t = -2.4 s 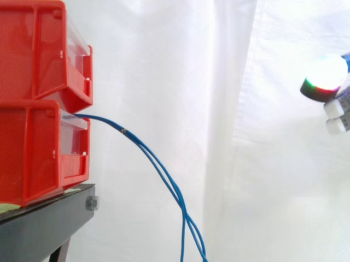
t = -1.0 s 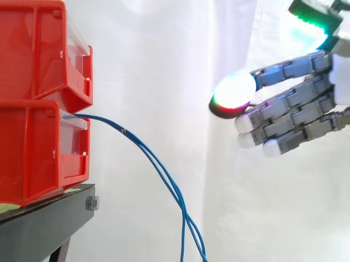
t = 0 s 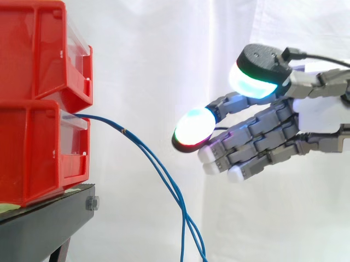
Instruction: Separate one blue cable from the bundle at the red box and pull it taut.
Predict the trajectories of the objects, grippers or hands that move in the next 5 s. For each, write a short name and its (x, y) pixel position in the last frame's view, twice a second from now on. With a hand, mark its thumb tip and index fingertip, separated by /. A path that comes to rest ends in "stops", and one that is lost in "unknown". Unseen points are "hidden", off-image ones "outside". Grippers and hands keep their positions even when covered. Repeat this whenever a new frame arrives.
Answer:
blue cable: (162, 167) (162, 167) (162, 167) (164, 167) (170, 166) (183, 162) (198, 152) (170, 162) (179, 161) (187, 158) (190, 153)
blue cable with tape marker: (160, 171) (160, 171) (160, 171) (162, 171) (168, 169) (180, 166) (197, 159) (167, 166) (176, 166) (184, 162) (188, 158)
blue cable: (162, 168) (162, 168) (162, 168) (162, 169) (165, 168) (172, 163) (184, 152) (164, 164) (171, 162) (179, 158) (183, 153)
five-fingered robot hand: (237, 81)/(183, 134) (196, 99)/(143, 166) (189, 118)/(130, 174) (184, 124)/(118, 176) (181, 121)/(113, 172) (175, 125)/(117, 162) (171, 110)/(123, 147) (155, 107)/(112, 153) (154, 114)/(117, 151) (153, 121)/(120, 144) (156, 106)/(125, 140)

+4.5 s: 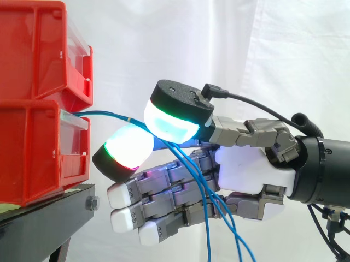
blue cable: (187, 158) (190, 153) (188, 151) (184, 153) (201, 151) (194, 151) (188, 150) (208, 150) (210, 147) (210, 151) (209, 146)
blue cable with tape marker: (184, 162) (188, 158) (186, 153) (183, 154) (191, 153) (189, 152) (185, 150) (203, 151) (205, 148) (204, 151) (203, 146)
blue cable: (179, 158) (183, 153) (182, 147) (178, 148) (184, 144) (183, 143) (181, 142) (197, 141) (199, 139) (200, 143) (199, 138)
five-fingered robot hand: (153, 121)/(120, 144) (156, 106)/(125, 140) (153, 110)/(126, 133) (155, 112)/(129, 134) (166, 114)/(136, 129) (163, 110)/(140, 129) (165, 112)/(147, 129) (176, 104)/(153, 129) (163, 102)/(156, 127) (179, 116)/(159, 130) (179, 111)/(161, 125)

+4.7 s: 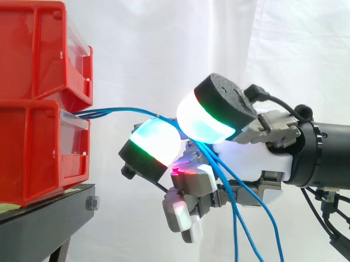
blue cable: (211, 153) (208, 142) (209, 133) (221, 131) (227, 124) (229, 125) (231, 125) (234, 126) (217, 130) (225, 131) (236, 123)
blue cable with tape marker: (203, 152) (202, 142) (206, 135) (227, 138) (228, 128) (228, 124) (228, 121) (228, 118) (228, 135) (227, 133) (234, 128)
blue cable: (200, 145) (197, 133) (198, 124) (209, 130) (211, 118) (211, 119) (211, 119) (211, 120) (200, 123) (194, 119) (208, 118)
five-fingered robot hand: (186, 122)/(160, 132) (175, 104)/(161, 121) (169, 91)/(163, 113) (188, 102)/(165, 116) (164, 76)/(163, 109) (167, 78)/(165, 110) (169, 80)/(167, 110) (172, 81)/(169, 110) (169, 91)/(159, 114) (183, 106)/(170, 112) (173, 74)/(166, 108)

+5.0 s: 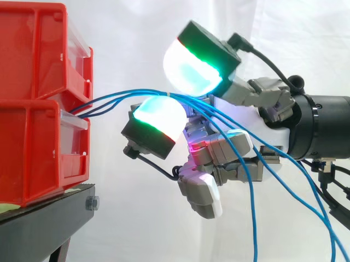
blue cable: (236, 123) (226, 126) (216, 128) (225, 122) (226, 120) (229, 117) (235, 115) (232, 115) stops
blue cable with tape marker: (234, 128) (225, 130) (216, 131) (221, 127) (222, 128) (226, 122) (232, 118) (230, 123) (228, 129) stops
blue cable: (208, 118) (206, 116) (203, 114) (205, 113) (204, 111) (206, 111) (214, 112) (217, 117) (220, 121) (219, 119) (219, 118)
five-fingered robot hand: (173, 74)/(166, 108) (171, 77)/(168, 107) (170, 81)/(170, 106) (179, 78)/(167, 104) (175, 75)/(166, 102) (173, 71)/(167, 101) (177, 68)/(169, 104) (185, 79)/(175, 109) (193, 91)/(181, 114) (193, 91)/(183, 112) (194, 91)/(186, 111)

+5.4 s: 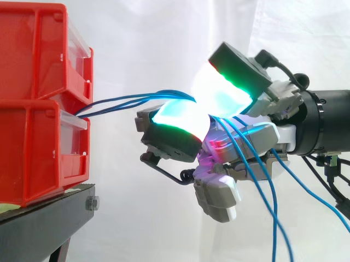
blue cable: (231, 115) (229, 111) (225, 103) (224, 103) (223, 103) (223, 103) (224, 105) (224, 107) (222, 113) (219, 121) (216, 129)
blue cable with tape marker: (221, 124) (238, 125) (233, 120) (218, 126) (209, 132) (204, 134) (199, 136) (194, 137) (191, 137) (188, 137) (185, 137)
blue cable: (221, 116) (226, 114) (221, 105) (228, 106) (232, 108) (230, 109) (229, 111) (228, 113) (224, 116) (218, 119) (213, 122)
five-fingered robot hand: (201, 99)/(187, 110) (194, 81)/(188, 108) (189, 78)/(188, 103) (198, 82)/(190, 104) (190, 73)/(188, 104) (179, 71)/(186, 105) (179, 68)/(185, 106) (180, 65)/(185, 108) (179, 72)/(181, 109) (178, 81)/(177, 110) (176, 91)/(173, 112)

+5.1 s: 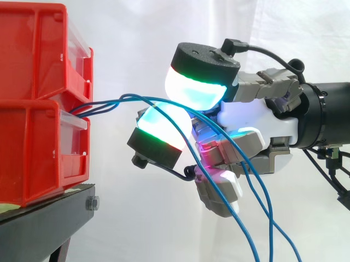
blue cable: (215, 130) (227, 128) (234, 120) (231, 111) (228, 103) (224, 94) (223, 83) (217, 55) (220, 60) (222, 67) (225, 76)
blue cable with tape marker: (184, 137) (184, 145) (185, 150) (178, 154) (165, 160) (151, 166) (162, 163) (141, 170) (133, 172) stops
blue cable: (212, 123) (214, 127) (218, 130) (194, 144) (152, 166) (110, 189) (81, 188) (81, 189) (68, 188) (71, 188) (73, 188)
five-fingered robot hand: (176, 93)/(172, 112) (194, 103)/(178, 112) (189, 84)/(181, 111) (188, 72)/(193, 109) (206, 77)/(211, 107) (224, 83)/(230, 105) (216, 72)/(222, 92) (211, 40)/(215, 59) (217, 46)/(219, 63) (219, 53)/(219, 69) (220, 63)/(218, 79)

